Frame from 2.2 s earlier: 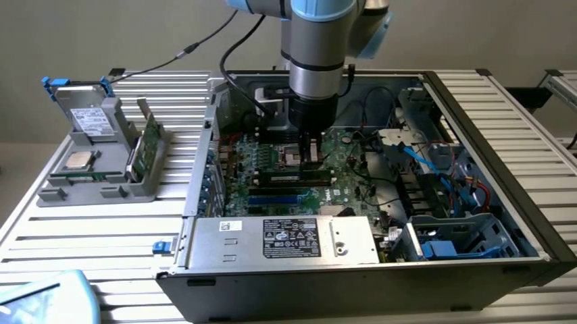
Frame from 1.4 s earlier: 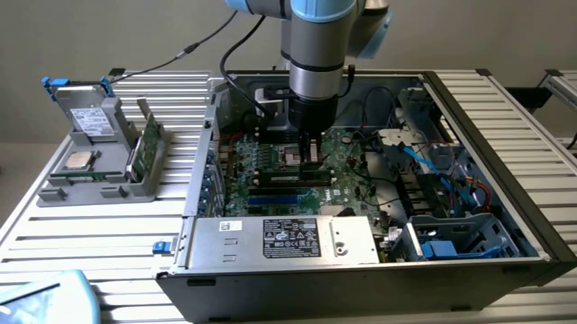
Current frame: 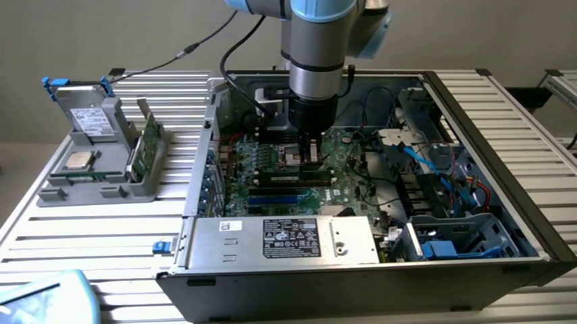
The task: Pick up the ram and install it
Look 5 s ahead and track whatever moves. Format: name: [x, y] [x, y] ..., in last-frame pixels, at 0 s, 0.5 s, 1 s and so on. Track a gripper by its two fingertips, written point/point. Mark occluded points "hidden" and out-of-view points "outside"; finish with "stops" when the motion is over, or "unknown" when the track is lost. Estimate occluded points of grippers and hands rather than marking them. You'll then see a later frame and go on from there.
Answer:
gripper: [305, 175]/[305, 177] [304, 171]/[305, 180] [304, 168]/[306, 182] [304, 164]/[306, 178] [300, 162]/[302, 176] [299, 162]/[301, 176] [298, 162]/[301, 176] [299, 162]/[301, 176] [299, 164]/[300, 174] [299, 169]/[300, 170] [308, 169]/[308, 169]

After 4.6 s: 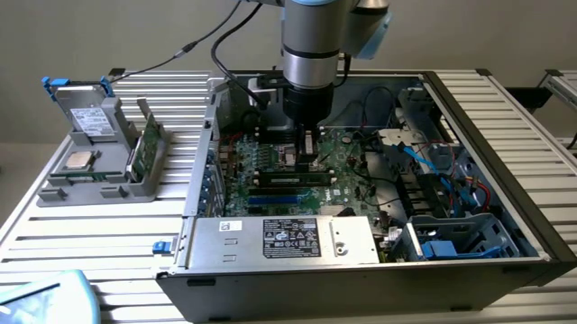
gripper: [300, 169]/[300, 170] [310, 169]/[310, 169] [317, 169]/[317, 169] [316, 170]/[316, 171] [316, 171]/[316, 172] [316, 173]/[316, 173] [316, 174]/[316, 175] [316, 174]/[316, 175] [316, 173]/[316, 173] [314, 172]/[314, 172] [306, 172]/[306, 172]

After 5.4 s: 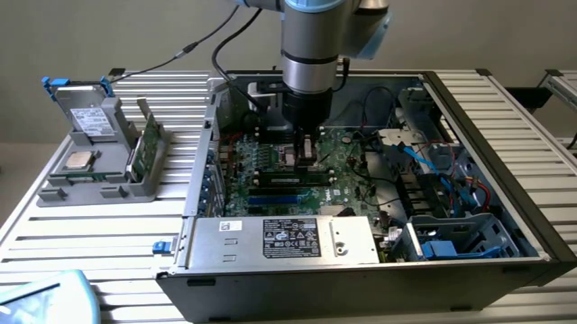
gripper: [301, 172]/[301, 172] [296, 172]/[296, 172] [290, 172]/[290, 173] [286, 172]/[286, 173] [283, 173]/[283, 173] [285, 172]/[285, 173] stops

